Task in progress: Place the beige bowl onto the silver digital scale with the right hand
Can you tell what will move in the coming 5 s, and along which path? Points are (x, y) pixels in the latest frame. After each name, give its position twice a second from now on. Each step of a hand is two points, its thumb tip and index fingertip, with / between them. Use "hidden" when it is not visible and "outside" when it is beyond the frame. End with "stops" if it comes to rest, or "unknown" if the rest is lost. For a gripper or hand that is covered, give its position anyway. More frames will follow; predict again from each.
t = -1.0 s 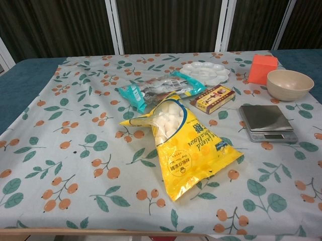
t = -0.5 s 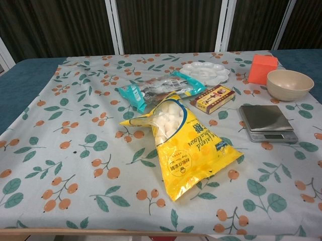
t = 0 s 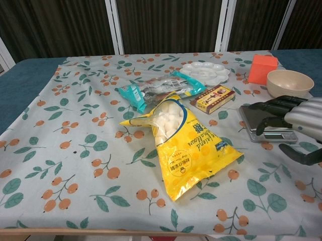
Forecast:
beige bowl: (290, 85) (290, 85) (290, 85) (290, 85) (290, 85) (290, 85) (290, 85) (290, 85) (291, 85) (293, 85) (278, 86)
right robot hand: (280, 146)/(258, 134) (276, 145)/(258, 135) (275, 143)/(258, 133) (275, 144)/(257, 134) (274, 145)/(256, 136) (275, 144)/(257, 133) (312, 111)/(292, 75) (311, 102)/(291, 65) (293, 102)/(283, 83) (288, 95)/(284, 80) (277, 98)/(270, 81)

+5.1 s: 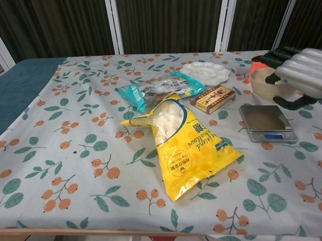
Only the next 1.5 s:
beige bowl: (275, 86) (255, 101) stops
right robot hand: (275, 99)/(268, 82) (271, 111)/(259, 106) (280, 118)/(259, 100) outside

